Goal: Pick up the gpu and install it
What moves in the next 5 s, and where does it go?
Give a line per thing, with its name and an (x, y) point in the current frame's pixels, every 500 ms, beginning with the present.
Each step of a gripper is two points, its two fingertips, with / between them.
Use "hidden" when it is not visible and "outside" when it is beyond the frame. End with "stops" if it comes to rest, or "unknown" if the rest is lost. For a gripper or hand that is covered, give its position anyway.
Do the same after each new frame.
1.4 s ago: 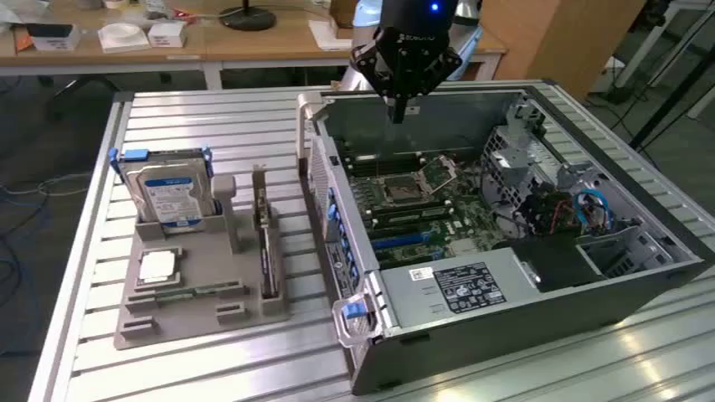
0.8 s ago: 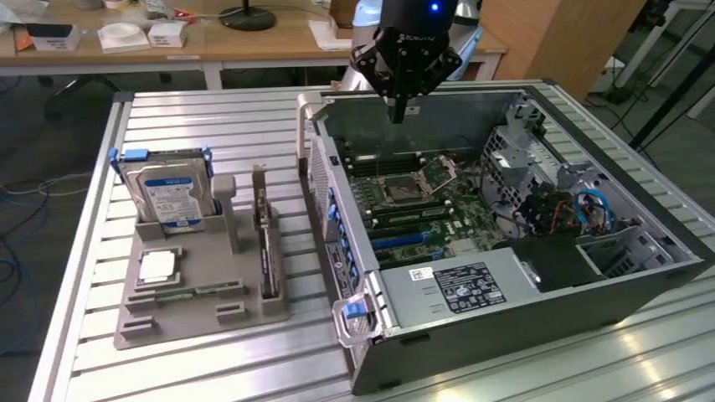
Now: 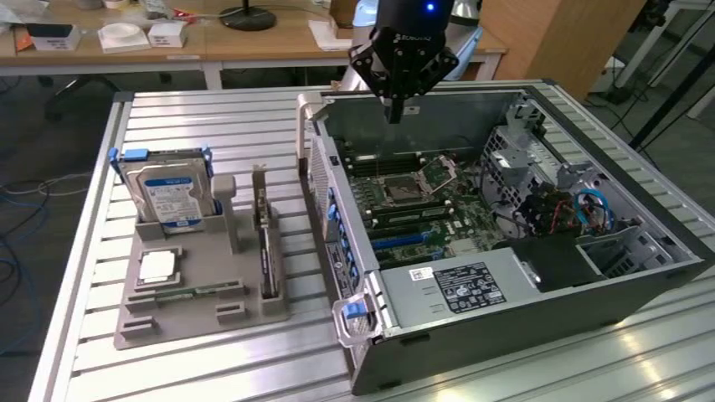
gripper: (391, 122)/(390, 122) (389, 123)/(389, 123) (388, 123)/(388, 123) (385, 123)/(385, 123) (381, 123)/(380, 124) (377, 124)/(376, 124) (373, 124)/(373, 124) (371, 124)/(370, 124) (367, 125)/(367, 125) (365, 125)/(364, 125) (361, 125)/(361, 125)

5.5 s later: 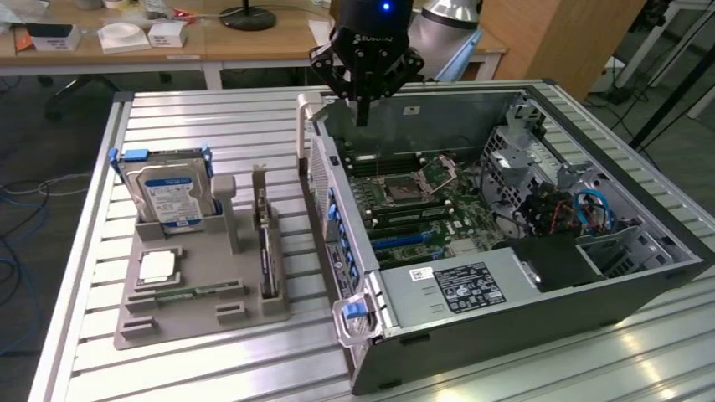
gripper: (358, 126)/(358, 126) (354, 126)/(354, 126) (350, 127)/(350, 127) (346, 127)/(346, 127) (343, 128)/(342, 128) (338, 129)/(338, 129) (335, 130)/(335, 130) (332, 132)/(331, 132) (328, 133)/(327, 133) (323, 135)/(323, 135) (318, 136)/(318, 136)

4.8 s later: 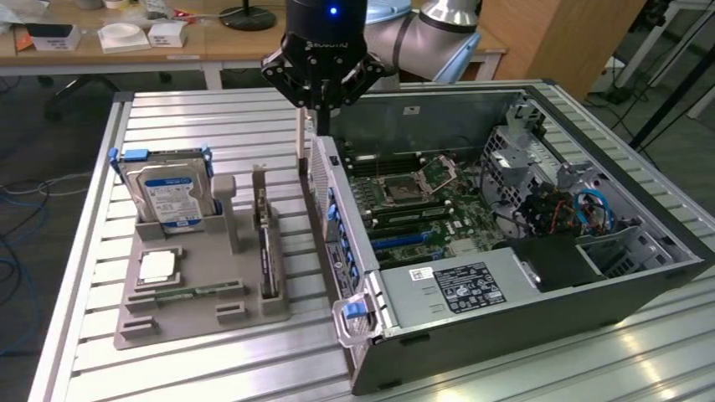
gripper: (320, 136)/(320, 136) (314, 137)/(314, 137) (307, 138)/(307, 138) (299, 139)/(299, 139) (291, 140)/(290, 140) (283, 141)/(283, 141) (277, 142)/(277, 142) (270, 143)/(269, 143) (262, 144)/(262, 144) stops

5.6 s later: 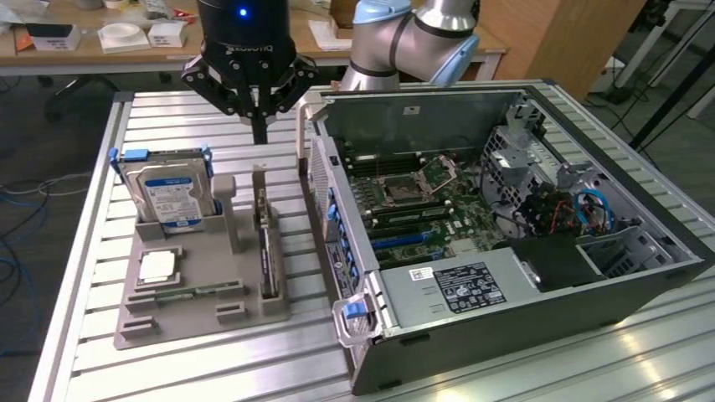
gripper: (261, 144)/(260, 144) (261, 144)/(260, 144) (268, 144)/(253, 145) (275, 143)/(246, 145) stops

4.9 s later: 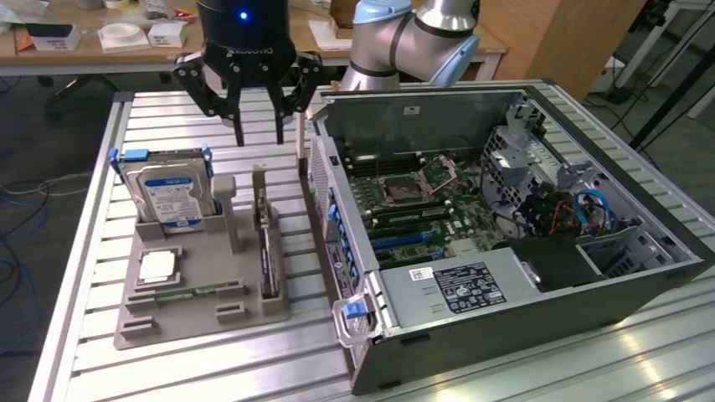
gripper: (278, 144)/(243, 146) (278, 146)/(243, 148) (278, 147)/(243, 149) (278, 149)/(244, 151) (278, 151)/(244, 153) (278, 152)/(244, 154) (278, 152)/(244, 154) (278, 154)/(244, 156) (278, 157)/(245, 159) stops

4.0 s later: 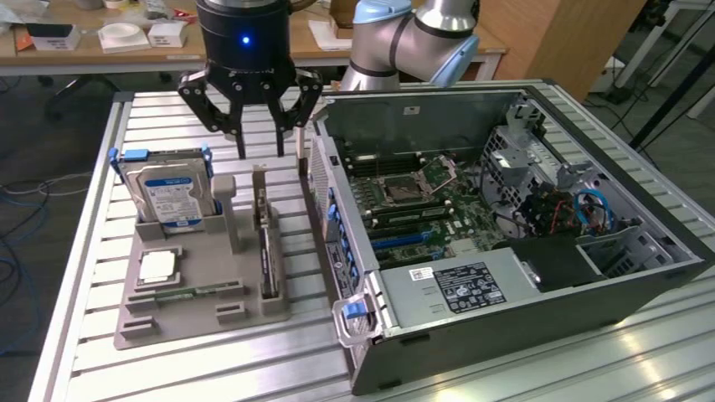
gripper: (278, 157)/(245, 159) (279, 159)/(245, 162) (279, 162)/(245, 164) (279, 164)/(246, 167) (279, 167)/(246, 169) (279, 169)/(246, 171) (279, 172)/(247, 174) (280, 175)/(247, 177) (280, 178)/(248, 181) (281, 181)/(248, 184) (281, 185)/(249, 187)

